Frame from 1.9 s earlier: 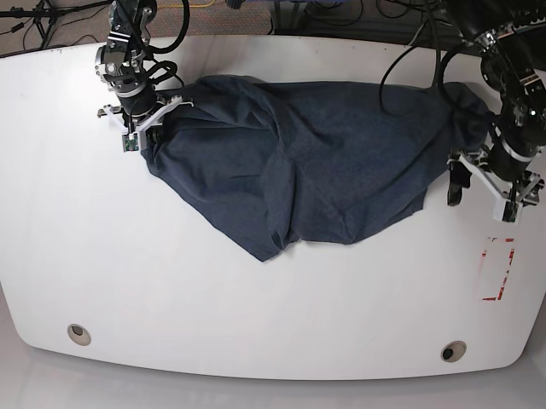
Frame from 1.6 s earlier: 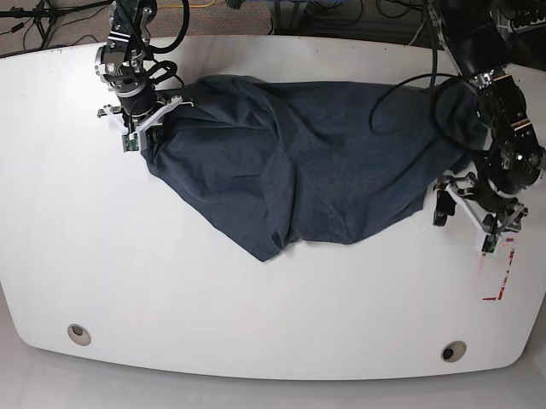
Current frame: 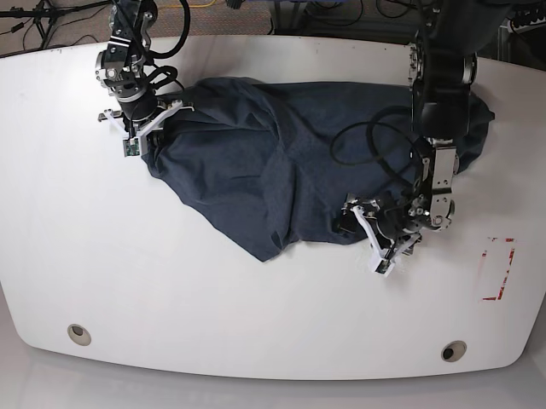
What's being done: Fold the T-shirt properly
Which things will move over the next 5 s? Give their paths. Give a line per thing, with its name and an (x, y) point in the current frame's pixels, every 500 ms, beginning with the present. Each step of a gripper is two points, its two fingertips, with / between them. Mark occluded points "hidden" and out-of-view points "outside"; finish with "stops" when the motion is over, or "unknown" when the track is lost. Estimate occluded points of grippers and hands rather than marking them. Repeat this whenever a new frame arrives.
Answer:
navy blue T-shirt: (311, 158) (311, 158) (310, 157) (314, 160) (318, 164) (322, 167) (326, 189) (328, 235) (326, 305) (305, 358) (306, 354)
robot's left gripper: (371, 248)/(337, 234) (362, 248)/(329, 232) (345, 229)/(328, 217) (346, 225)/(344, 224) (389, 232)/(387, 231) (424, 236)/(422, 235) (443, 246)/(441, 245) (467, 312)/(465, 312) (497, 388)/(494, 387) outside outside
robot's right gripper: (160, 146)/(158, 146) (160, 147)/(158, 147) (160, 148)/(158, 148) (160, 150)/(158, 150) (160, 152)/(157, 152) (155, 162)/(153, 162) (142, 196)/(140, 196) (118, 260)/(116, 260) (86, 338)/(84, 338) outside outside

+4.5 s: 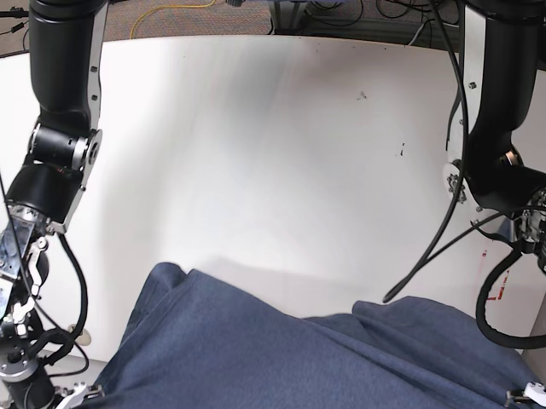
navy blue T-shirt: (305, 358) (306, 354) (307, 351) (307, 349) (303, 332) (302, 278) (302, 237) (301, 207) (303, 184) (305, 177) (308, 174)
robot's left gripper: outside outside outside outside outside (505, 304)/(503, 304) (494, 220)/(492, 219) (484, 162)/(482, 161) (481, 142)/(479, 141) (481, 134)/(479, 133) (480, 126)/(478, 126)
robot's right gripper: outside outside outside outside (69, 395)/(66, 396) (102, 291)/(99, 292) (117, 222)/(115, 222) (131, 166)/(129, 166) (138, 134)/(135, 134) (143, 122)/(141, 123) (144, 123)/(142, 124)

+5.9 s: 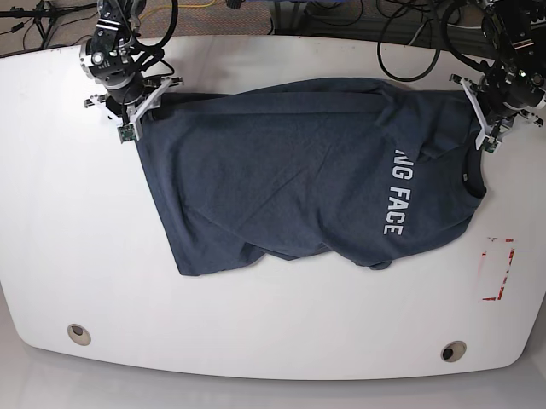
robot's left gripper: (479, 123)/(478, 122) (479, 124)/(478, 123) (479, 124)/(478, 123) (479, 124)/(478, 123) (480, 124)/(478, 123) (480, 124)/(478, 123) (479, 124)/(478, 123) (479, 124)/(478, 123) (480, 125)/(478, 124) (481, 133)/(479, 132) (481, 140)/(479, 139)
robot's right gripper: (154, 121)/(141, 124) (159, 121)/(136, 124) (168, 120)/(127, 126) (158, 150)/(114, 154) (158, 185)/(115, 186) (162, 189)/(120, 189) (156, 246)/(117, 242) (170, 278)/(135, 270) (193, 268)/(158, 263) (210, 268)/(176, 264) (225, 269)/(191, 265)

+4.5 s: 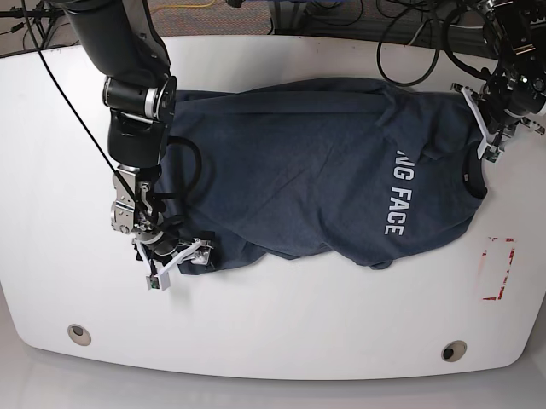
navy blue T-shirt: (311, 173) (309, 174) (307, 174) (303, 174) (297, 171) (296, 167) stops
robot's left gripper: (481, 133)/(479, 132) (481, 140)/(479, 139) (481, 140)/(479, 140) (482, 140)/(480, 140) (489, 130)/(487, 129) (496, 140)/(484, 135) (490, 166)/(462, 156) (500, 219)/(471, 210) (487, 226)/(462, 224) (454, 229)/(431, 226) (447, 221)/(425, 219)
robot's right gripper: (210, 268)/(176, 264) (225, 269)/(191, 265) (207, 262)/(206, 262) (170, 261)/(168, 261) (143, 265)/(141, 265) (146, 253)/(144, 253) (154, 253)/(153, 253) stops

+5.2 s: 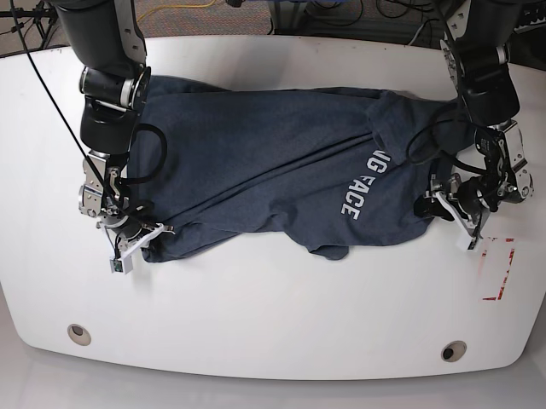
navy blue T-shirt: (298, 164) (297, 164) (296, 163) (297, 166) (299, 186) (299, 268) (314, 343) (333, 375) (324, 359) (312, 308) (299, 245)
robot's left gripper: (441, 222)/(419, 219) (434, 221)/(412, 217) (418, 216)/(417, 215) (444, 226)/(442, 226) (459, 256)/(457, 255) (491, 338)/(489, 337) outside outside outside (519, 338)/(517, 338) (494, 230)/(492, 229)
robot's right gripper: (154, 251)/(153, 251) (154, 251)/(153, 250) (154, 251)/(153, 251) (153, 254)/(152, 254) (138, 283)/(137, 283) (104, 355)/(103, 355) outside outside outside (82, 354)/(81, 355) (102, 257)/(101, 258)

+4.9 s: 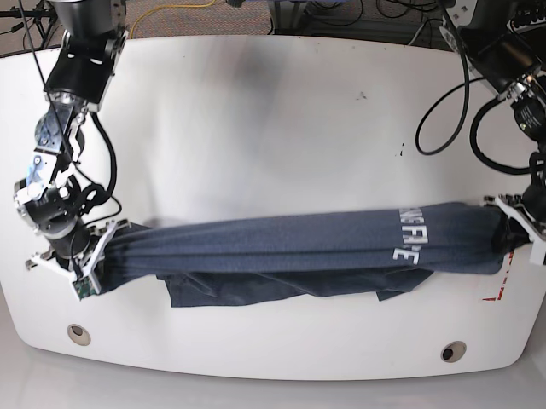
navy blue T-shirt: (299, 254) (300, 210) (305, 194) (308, 184) (310, 181) (312, 178) stops
robot's left gripper: (499, 247)/(497, 247) (477, 172)/(476, 172) (474, 141)/(472, 141) (476, 124)/(473, 124) (491, 129)/(468, 124) (508, 177)/(483, 167) (505, 175)/(481, 165) (478, 147)/(454, 137) (481, 126)/(459, 118) (485, 129)/(463, 121) (491, 138)/(468, 128)
robot's right gripper: (97, 276)/(96, 276) (113, 194)/(112, 194) (125, 155)/(124, 155) (129, 143)/(128, 144) (143, 136)/(113, 145) (148, 158)/(111, 170) (161, 160)/(124, 172) (181, 152)/(143, 162) (182, 159)/(145, 171) (183, 158)/(146, 170) (247, 164)/(212, 185)

